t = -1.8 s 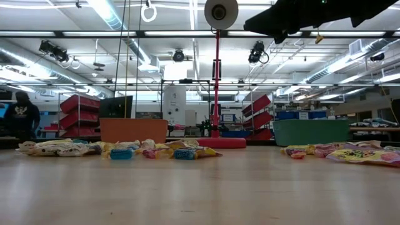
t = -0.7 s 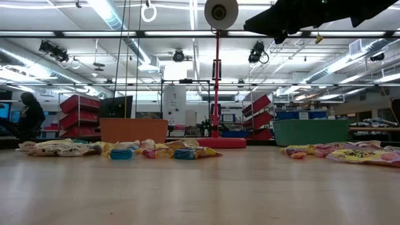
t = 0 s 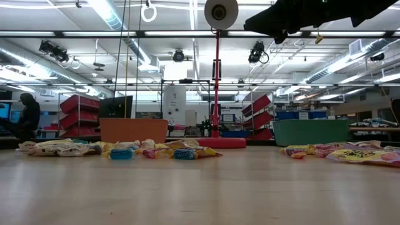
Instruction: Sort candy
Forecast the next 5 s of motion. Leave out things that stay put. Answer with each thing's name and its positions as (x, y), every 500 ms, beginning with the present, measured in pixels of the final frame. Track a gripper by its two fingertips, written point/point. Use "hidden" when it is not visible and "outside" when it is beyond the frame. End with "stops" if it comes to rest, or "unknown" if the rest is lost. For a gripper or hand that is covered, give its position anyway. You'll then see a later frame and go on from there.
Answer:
robot's left gripper: outside outside outside (122, 29)/(121, 29) (113, 69)/(112, 69) (107, 77)/(107, 78) stops
robot's right gripper: (245, 25)/(244, 27) (246, 26)/(245, 29) (236, 37)/(236, 39) (200, 47)/(201, 48) (175, 56)/(177, 58) (182, 85)/(184, 85) (189, 121)/(192, 120) (192, 134)/(196, 132) (193, 138)/(197, 136) (192, 149)/(195, 147) (190, 147)/(193, 145)

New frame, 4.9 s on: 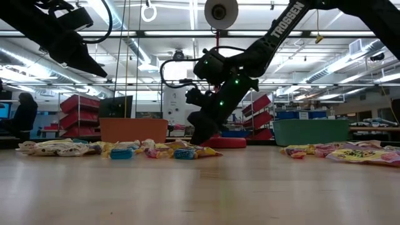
pink wrapped candy: (183, 144) (183, 144) (182, 144) (181, 144) (179, 144) (178, 144) (169, 123) (144, 72) (138, 61) (136, 55) (135, 55)
robot's left gripper: (106, 75)/(106, 75) (106, 75)/(106, 76) (106, 75)/(106, 75) (105, 76)/(106, 76) (106, 75)/(106, 75) (106, 75)/(106, 76) (111, 68)/(111, 67) (113, 61)/(112, 59) (115, 63)/(113, 59) (129, 52)/(128, 47) (129, 50)/(129, 49)
robot's right gripper: (190, 147)/(193, 145) (192, 146)/(192, 146) (194, 143)/(195, 143) (185, 137)/(191, 135) (183, 148)/(188, 146) (186, 147)/(186, 147) (176, 125)/(176, 125) (160, 80)/(160, 80) (155, 71)/(155, 71) (152, 64)/(152, 64) (152, 64)/(152, 64)

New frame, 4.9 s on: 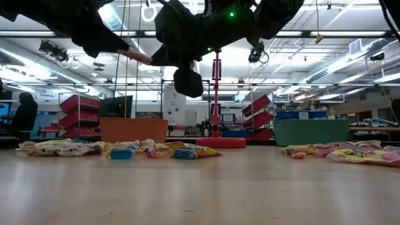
pink wrapped candy: (135, 55) (136, 55) (93, 21) (55, 4) hidden hidden hidden hidden hidden hidden hidden
robot's left gripper: (129, 51)/(128, 48) (130, 46)/(130, 46) (106, 6)/(106, 6) outside outside outside outside outside outside outside outside
robot's right gripper: (152, 64)/(152, 64) (154, 64)/(155, 62) (175, 83)/(176, 79) (204, 81)/(205, 79) (205, 74)/(206, 72) (202, 71)/(203, 69) stops

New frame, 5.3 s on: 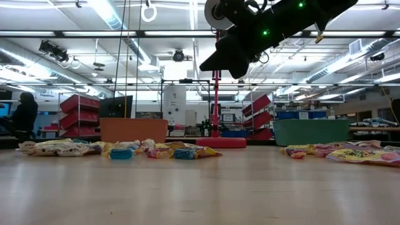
robot's left gripper: outside outside outside outside outside outside outside (19, 59)/(19, 59) (82, 61)/(82, 61) (108, 43)/(108, 43) (105, 28)/(105, 28)
robot's right gripper: (201, 69)/(203, 68) (201, 69)/(203, 68) (201, 69)/(203, 68) (201, 69)/(203, 68) (201, 69)/(203, 68) (201, 70)/(203, 68) (201, 69)/(202, 67) (184, 58)/(185, 58) (181, 52)/(181, 52) (171, 32)/(171, 32) (143, 72)/(143, 72)

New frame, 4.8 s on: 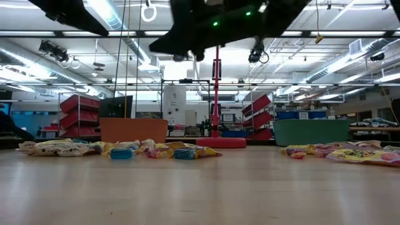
white wrapped candy: (148, 145) (148, 145) (148, 145) (148, 145) (148, 145) (143, 144) (141, 138) (129, 107) (110, 65) (107, 54) (107, 49)
robot's left gripper: (108, 34)/(108, 34) (98, 29)/(98, 29) (97, 36)/(97, 36) (98, 41)/(98, 41) (98, 40)/(98, 40) (99, 40)/(99, 40) (98, 41)/(98, 41) (92, 63)/(91, 63) (93, 57)/(86, 51) (94, 59)/(86, 52) (90, 55)/(90, 55)
robot's right gripper: (149, 50)/(149, 50) (148, 92)/(148, 92) (138, 124)/(143, 123) (143, 128)/(153, 124) (143, 132)/(154, 129) (145, 149)/(155, 145) (147, 145)/(148, 145) (133, 103)/(133, 103) (120, 69)/(120, 69) (116, 60)/(116, 60) (116, 62)/(117, 61)

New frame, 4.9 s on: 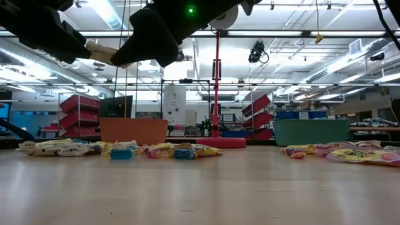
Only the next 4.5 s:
white wrapped candy: (107, 54) (105, 29) hidden hidden hidden hidden hidden hidden hidden hidden
robot's left gripper: (90, 55)/(90, 55) (87, 27)/(87, 26) outside outside outside outside outside outside outside outside
robot's right gripper: (116, 61)/(116, 60) (130, 79)/(134, 75) (180, 105)/(181, 99) (195, 96)/(196, 92) (194, 92)/(195, 88) (194, 92)/(195, 88) (193, 92)/(195, 88) (193, 92)/(195, 88) (180, 89)/(182, 86) (133, 55)/(137, 57)

